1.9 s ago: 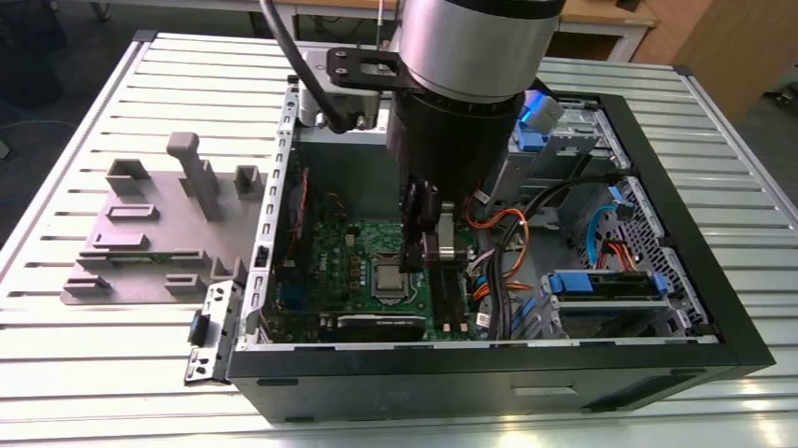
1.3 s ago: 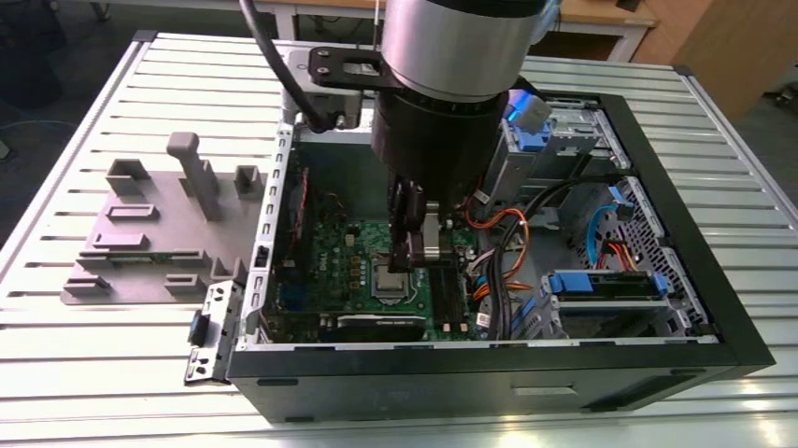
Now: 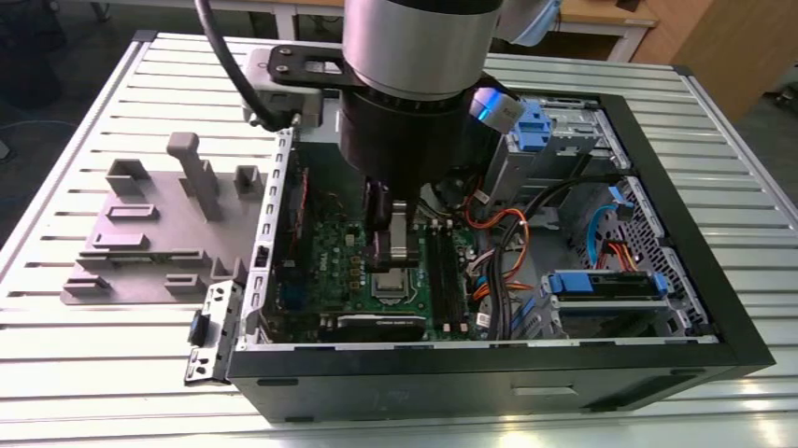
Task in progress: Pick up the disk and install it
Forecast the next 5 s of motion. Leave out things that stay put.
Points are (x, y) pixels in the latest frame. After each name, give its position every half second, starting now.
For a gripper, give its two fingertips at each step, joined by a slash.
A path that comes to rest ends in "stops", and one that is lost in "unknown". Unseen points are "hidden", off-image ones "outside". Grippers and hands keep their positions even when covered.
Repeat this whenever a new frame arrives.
gripper: (378, 266)/(378, 267) (369, 266)/(369, 267) (361, 266)/(361, 267) (368, 266)/(368, 267) (371, 266)/(371, 267) (375, 266)/(375, 267) (387, 266)/(387, 267) stops

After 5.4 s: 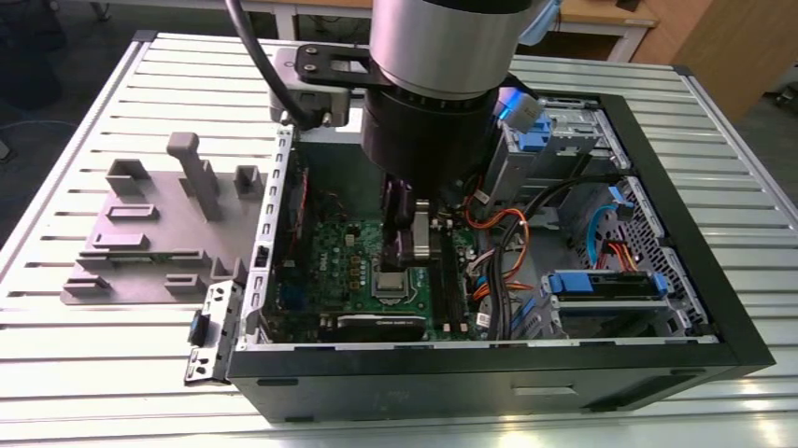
gripper: (395, 265)/(395, 266) (399, 265)/(399, 266) (406, 265)/(406, 266) (412, 265)/(412, 266) (416, 265)/(416, 266) (417, 264)/(417, 265) (421, 264)/(421, 264) (443, 264)/(443, 264) (463, 264)/(464, 265) (478, 264)/(478, 265) (480, 261)/(480, 261)

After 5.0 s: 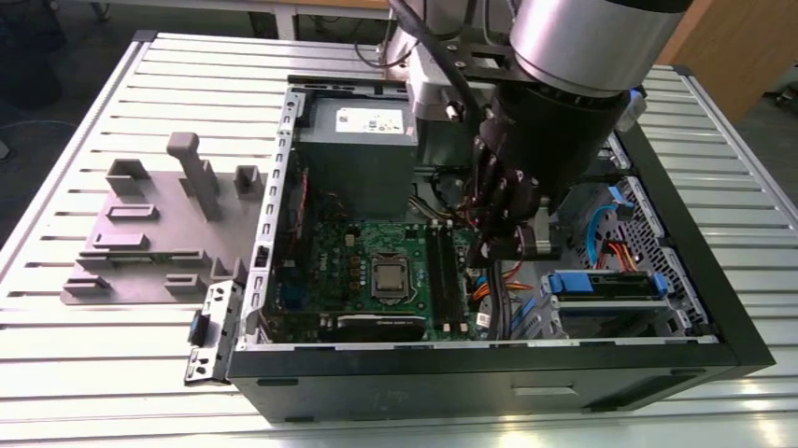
gripper: (480, 261)/(480, 261) (483, 256)/(483, 257) (498, 256)/(498, 256) (522, 256)/(523, 256) (543, 254)/(544, 255) (563, 254)/(563, 254) (581, 253)/(581, 253) (589, 252)/(589, 253) (590, 250)/(590, 250) (591, 246)/(592, 247) (592, 241)/(593, 242)

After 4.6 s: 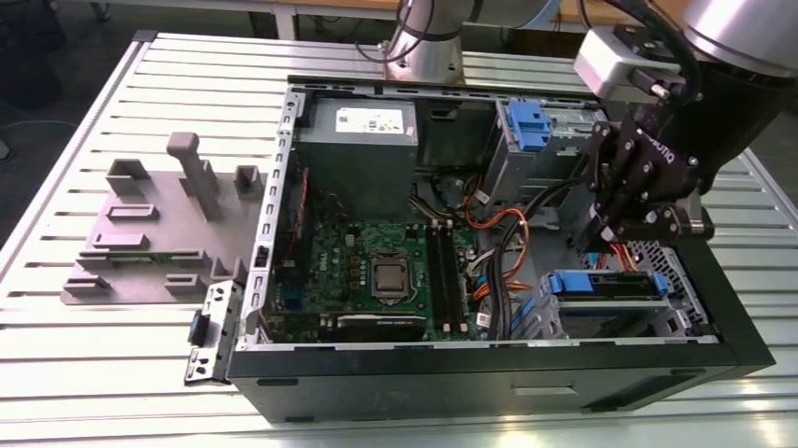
gripper: (591, 246)/(592, 246) (593, 240)/(593, 240) (594, 233)/(594, 234) (594, 227)/(594, 228) (597, 222)/(597, 223) (598, 219)/(598, 219) (600, 214)/(600, 214) (602, 209)/(602, 209) (606, 204)/(606, 204) (610, 198)/(611, 199) (614, 195)/(615, 195)

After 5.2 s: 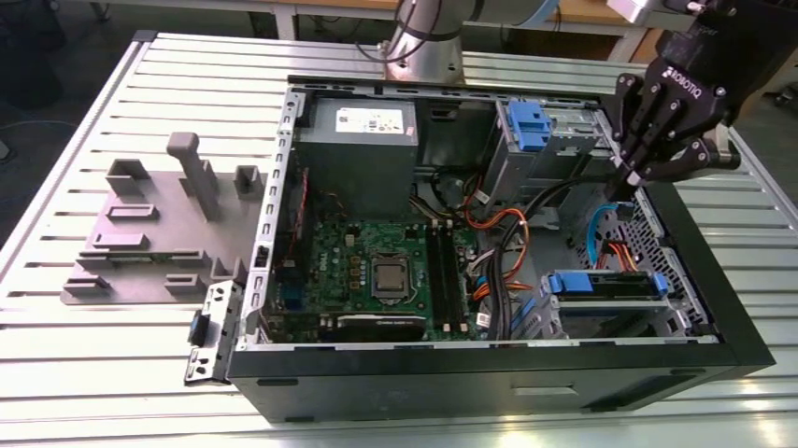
gripper: (616, 196)/(617, 196) (619, 199)/(620, 199) (618, 198)/(622, 202) (617, 197)/(625, 207) (616, 198)/(624, 208) (613, 198)/(625, 212) (612, 202)/(623, 216) (612, 206)/(624, 220) (612, 209)/(624, 223) (615, 216)/(620, 221) (616, 217)/(619, 221)

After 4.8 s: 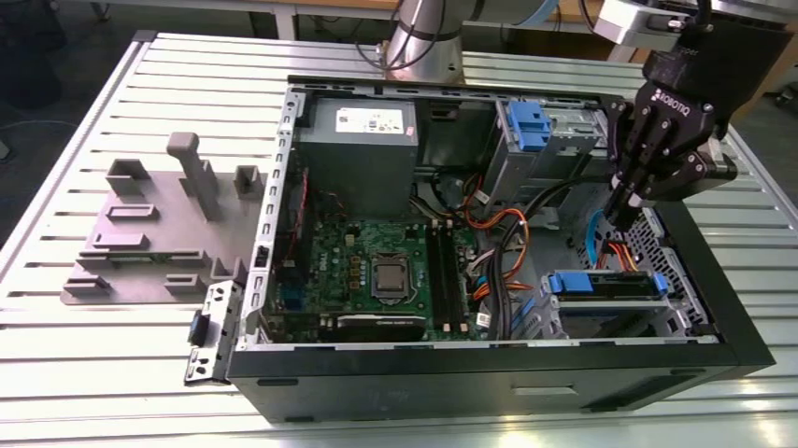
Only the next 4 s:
gripper: (616, 217)/(619, 221) (615, 218)/(619, 222) (611, 218)/(619, 227) (610, 221)/(617, 229) (612, 223)/(615, 227) (610, 225)/(613, 229) (608, 228)/(611, 232) (607, 231)/(610, 235) (607, 236)/(610, 240)

